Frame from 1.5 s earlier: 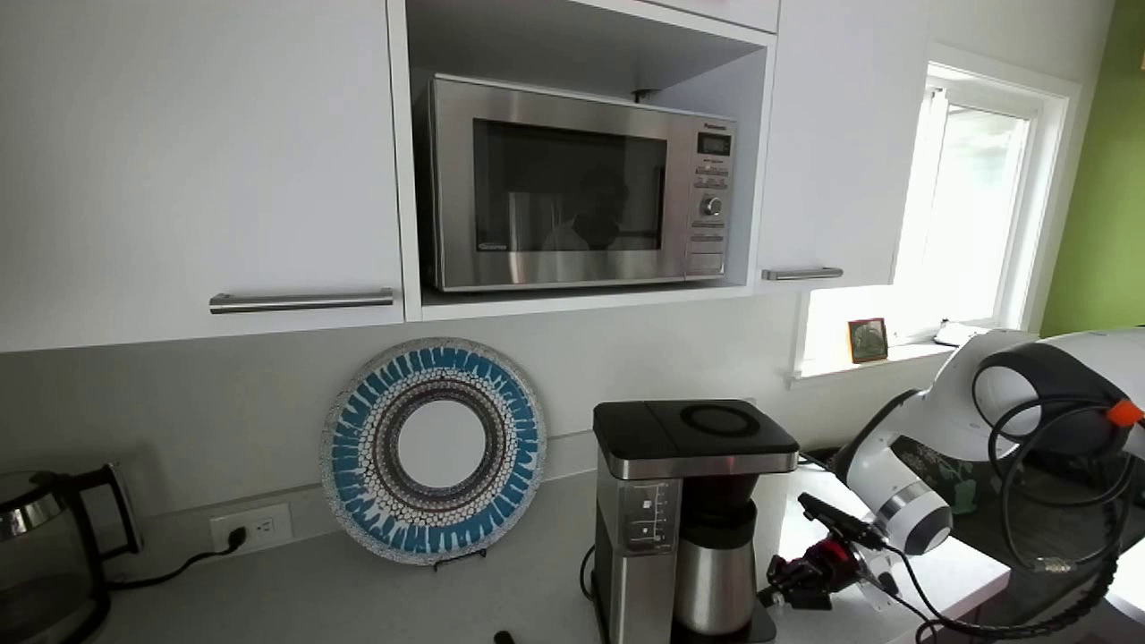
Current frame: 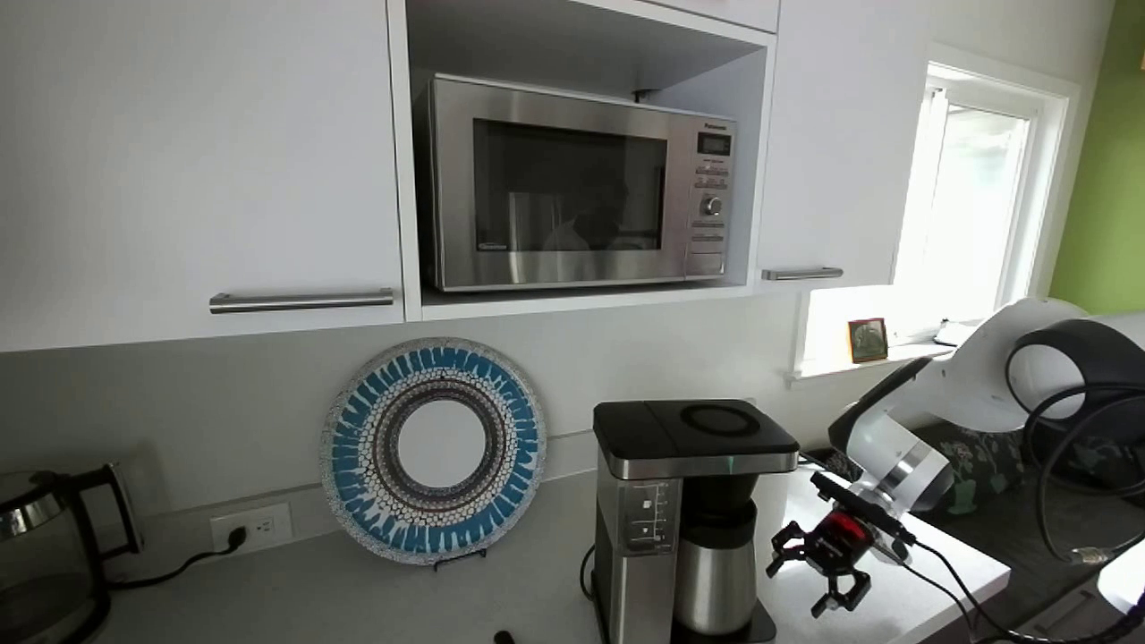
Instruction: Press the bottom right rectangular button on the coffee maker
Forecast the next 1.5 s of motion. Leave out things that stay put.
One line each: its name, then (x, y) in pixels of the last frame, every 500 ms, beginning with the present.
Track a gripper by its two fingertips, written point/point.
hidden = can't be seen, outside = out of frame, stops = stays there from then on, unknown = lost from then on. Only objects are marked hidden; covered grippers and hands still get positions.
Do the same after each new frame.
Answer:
gripper: (811, 615)/(770, 579) (833, 605)/(783, 564) (861, 582)/(807, 548) (876, 559)/(823, 530)

